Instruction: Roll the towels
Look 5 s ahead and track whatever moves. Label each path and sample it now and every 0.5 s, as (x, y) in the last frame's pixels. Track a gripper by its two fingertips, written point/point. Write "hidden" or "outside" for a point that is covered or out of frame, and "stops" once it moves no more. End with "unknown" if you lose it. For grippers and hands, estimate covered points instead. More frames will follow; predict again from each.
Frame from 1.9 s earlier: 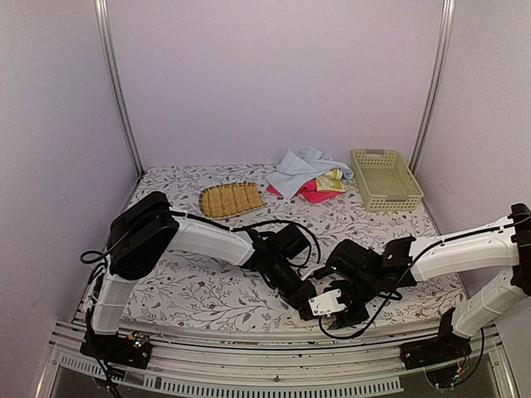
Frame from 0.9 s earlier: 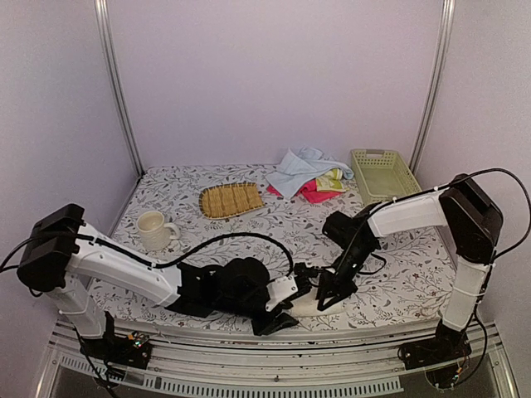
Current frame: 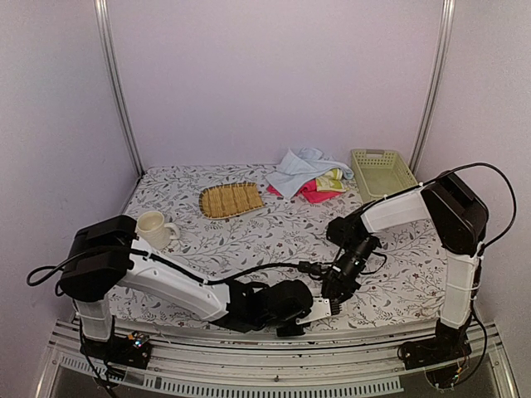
cream rolled towel: (320, 310) (327, 317) (331, 309) (331, 306) (330, 307) (330, 306) (331, 298) (336, 270) (368, 201) (391, 173) (392, 177)
robot's left gripper: (309, 306)/(310, 315) (314, 314)/(315, 319) (320, 308)/(322, 311) (319, 304)/(320, 306) (317, 302)/(319, 303) (315, 298)/(316, 298) (288, 282)/(295, 285) (260, 241)/(269, 247) (245, 257)/(255, 261) (246, 263)/(256, 268) (250, 268)/(259, 272)
robot's right gripper: (325, 311)/(322, 308) (340, 279)/(335, 266) (356, 258)/(355, 238) (353, 307)/(348, 287) (340, 315)/(334, 294) (327, 312)/(323, 293) (323, 304)/(321, 294) (335, 270)/(334, 260) (364, 195)/(365, 187) (390, 168)/(392, 161) (389, 175)/(391, 169)

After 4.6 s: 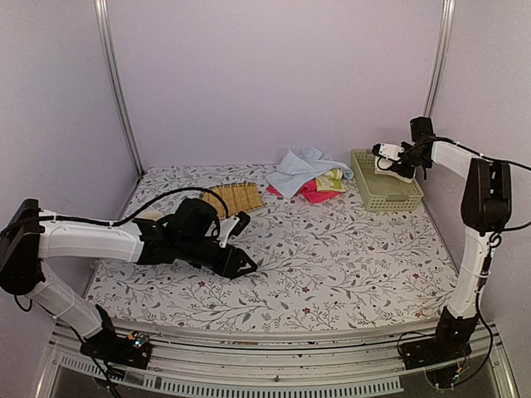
cream rolled towel: (393, 172) (392, 178) (394, 204) (393, 193) (396, 180) hidden (388, 182) stops
green plastic basket: (386, 181) (386, 181) (393, 195) stops
robot's left gripper: (247, 264)/(256, 269) (250, 268)/(260, 272) (254, 272)/(263, 276) (260, 276)/(269, 280) (261, 278)/(270, 282) (265, 283)/(274, 287) (268, 284)/(278, 288) (273, 280)/(282, 284) (273, 281)/(282, 285) (271, 282)/(280, 287) (264, 255)/(274, 260)
robot's right gripper: (392, 168)/(393, 162) (389, 177)/(391, 171) (392, 206)/(393, 200) (393, 191)/(395, 184) (394, 177)/(396, 171) (390, 178)/(392, 172) (387, 183)/(389, 177) (388, 185)/(391, 174) (390, 192)/(393, 176) (390, 192)/(395, 169) (395, 167)/(404, 144)

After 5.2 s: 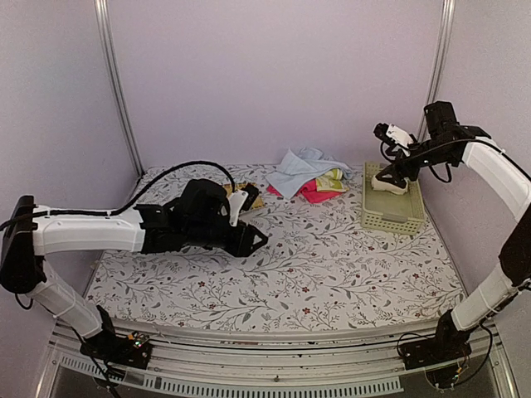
light blue towel: (304, 170) (304, 170) (304, 170) (304, 170) (304, 170) (305, 167) (294, 154) (271, 170) (292, 275) stops
robot's left gripper: (254, 235)/(267, 241) (241, 181)/(257, 183) (254, 188)/(268, 191) (242, 207)/(256, 209) (241, 211)/(254, 213) (243, 216)/(256, 217) (236, 218)/(249, 219) (220, 215)/(234, 216) (221, 224)/(235, 225) (248, 264)/(251, 266) (268, 305)/(286, 334)
robot's right gripper: (378, 177)/(388, 153) (363, 203)/(367, 198) (349, 199)/(352, 196) (326, 167)/(337, 160) (305, 173)/(317, 165) (312, 166)/(312, 165) (304, 95)/(304, 95) (307, 63)/(307, 62) (344, 222)/(352, 211) (346, 243)/(348, 222) (329, 255)/(329, 244)

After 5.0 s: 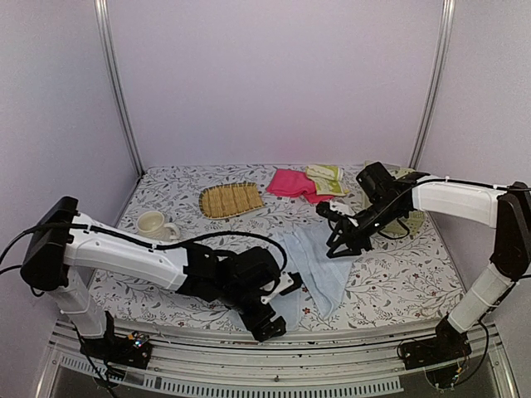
light blue towel: (292, 275) (292, 275) (292, 275) (292, 275) (292, 275) (291, 272) (280, 265) (277, 264) (277, 264) (275, 247) (275, 231)
robot's left gripper: (265, 305)/(283, 333) (277, 285)/(300, 315) (292, 276)/(308, 294) (298, 320)/(306, 335) (296, 324)/(299, 331) (278, 313)/(278, 314) (226, 229)/(227, 229) (225, 232)/(225, 232) (226, 236)/(227, 236) (221, 221)/(221, 221) (176, 168)/(176, 168)
robot's right gripper: (329, 255)/(329, 245) (338, 195)/(352, 166) (339, 232)/(346, 210) (338, 243)/(345, 221) (338, 243)/(345, 221) (339, 252)/(343, 233) (334, 289)/(330, 265) (323, 316)/(314, 293) (304, 313)/(296, 295) (293, 260)/(292, 259) (348, 175)/(348, 174)

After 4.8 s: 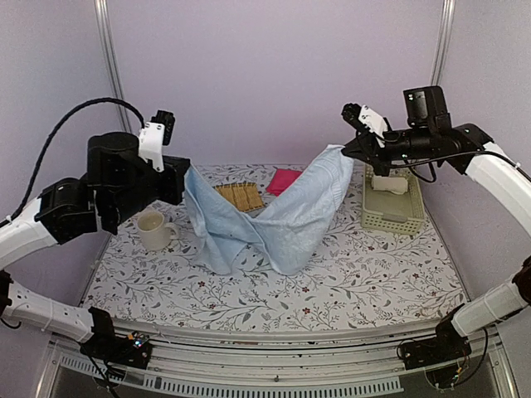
light blue towel: (272, 217) (279, 253) (279, 271) (277, 274) (277, 274) (277, 274) (277, 274) (277, 274) (277, 274) (275, 240) (270, 214)
robot's left gripper: (188, 164)/(188, 164) (192, 202)/(192, 202) (186, 192)/(186, 192) (208, 209)/(208, 209) (216, 216)/(216, 216) (218, 222)/(218, 222) (218, 224)/(218, 224) (217, 227)/(217, 227) (216, 229)/(216, 229) (194, 187)/(194, 187) (162, 172)/(162, 172)
robot's right gripper: (340, 153)/(340, 152) (366, 200)/(366, 199) (342, 206)/(347, 201) (360, 226)/(366, 221) (387, 234)/(392, 231) (380, 245)/(384, 237) (375, 306)/(371, 291) (373, 305)/(370, 293) (371, 297)/(370, 296) (381, 182)/(381, 181) (402, 159)/(402, 159)

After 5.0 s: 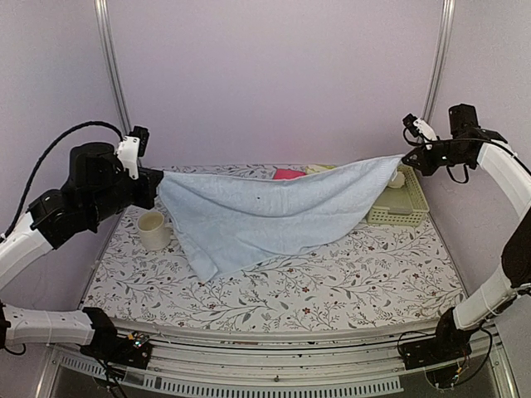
light blue towel: (270, 212) (263, 202) (276, 263) (281, 264) (281, 266) (283, 268) (285, 270) stops
robot's left gripper: (161, 174)/(161, 174) (103, 156)/(103, 156) (139, 197)/(139, 197) (177, 210)/(180, 211) (181, 213)/(193, 214) (182, 269)/(189, 269) (177, 286)/(184, 286) (177, 288)/(182, 288) (174, 276)/(180, 276) (175, 298)/(179, 297) (177, 315)/(180, 315)
robot's right gripper: (404, 160)/(404, 159) (439, 141)/(440, 140) (425, 191)/(425, 190) (395, 202)/(401, 199) (398, 211)/(406, 204) (396, 270)/(400, 260) (397, 298)/(399, 290) (415, 312)/(414, 304) (412, 277)/(411, 266) (404, 299)/(405, 290) (407, 305)/(407, 295)

